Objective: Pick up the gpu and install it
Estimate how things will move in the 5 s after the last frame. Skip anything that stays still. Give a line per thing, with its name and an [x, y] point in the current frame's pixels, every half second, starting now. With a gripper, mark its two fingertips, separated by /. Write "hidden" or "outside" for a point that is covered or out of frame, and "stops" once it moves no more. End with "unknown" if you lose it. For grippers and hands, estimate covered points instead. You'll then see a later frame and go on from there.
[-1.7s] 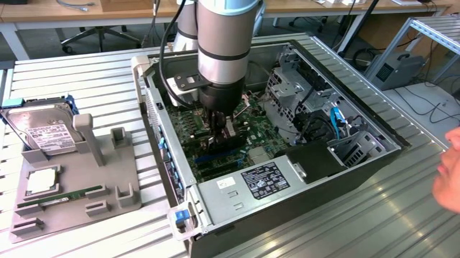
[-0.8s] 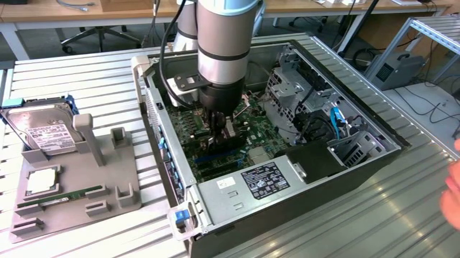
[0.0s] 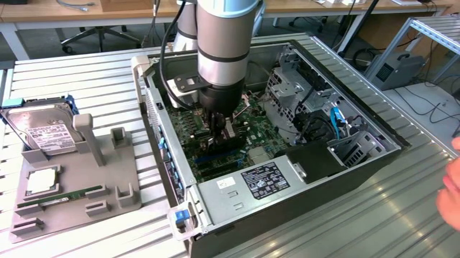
gripper: [215, 141]/[218, 147] [215, 141]/[218, 147] [215, 141]/[218, 147] [214, 140]/[219, 148] [214, 140]/[219, 148] [215, 138]/[219, 147] [215, 133]/[220, 141] [216, 124]/[221, 133] [217, 119]/[221, 127] [220, 122]/[220, 122] [223, 122]/[223, 123]

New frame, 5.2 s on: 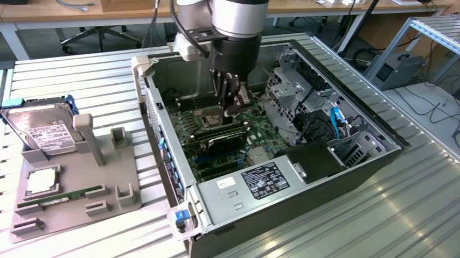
gripper: [225, 122]/[225, 122] [233, 120]/[233, 120] [240, 119]/[240, 119] [246, 117]/[246, 117] [250, 116]/[250, 116] [254, 115]/[254, 115] [256, 114]/[256, 115] [256, 114]/[256, 115] [256, 114]/[256, 115] [252, 116]/[252, 116] [249, 117]/[249, 117]

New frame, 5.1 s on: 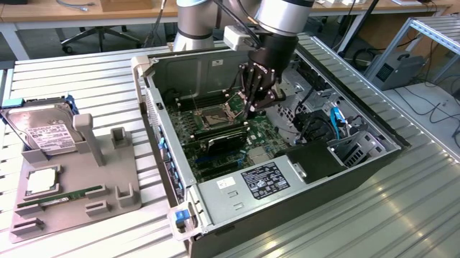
gripper: [248, 117]/[249, 117] [250, 117]/[250, 117] [253, 117]/[253, 117] [250, 113]/[250, 114] [247, 108]/[247, 109] [246, 108]/[246, 108] [245, 108]/[245, 108] [244, 112]/[244, 112] [242, 115]/[242, 115] [239, 117]/[239, 117] [235, 118]/[235, 118]

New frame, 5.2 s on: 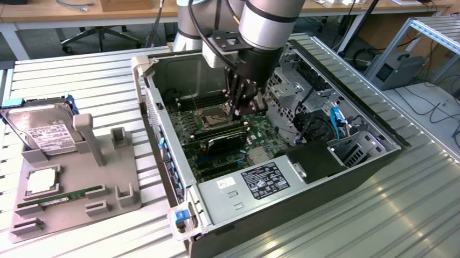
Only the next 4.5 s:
gripper: [234, 118]/[234, 118] [233, 120]/[233, 120] [231, 122]/[231, 122] [228, 123]/[228, 124] [224, 125]/[225, 125] [221, 126]/[222, 126] [218, 129]/[218, 129] [214, 131]/[214, 131] [211, 132]/[211, 133] [209, 134]/[209, 134]

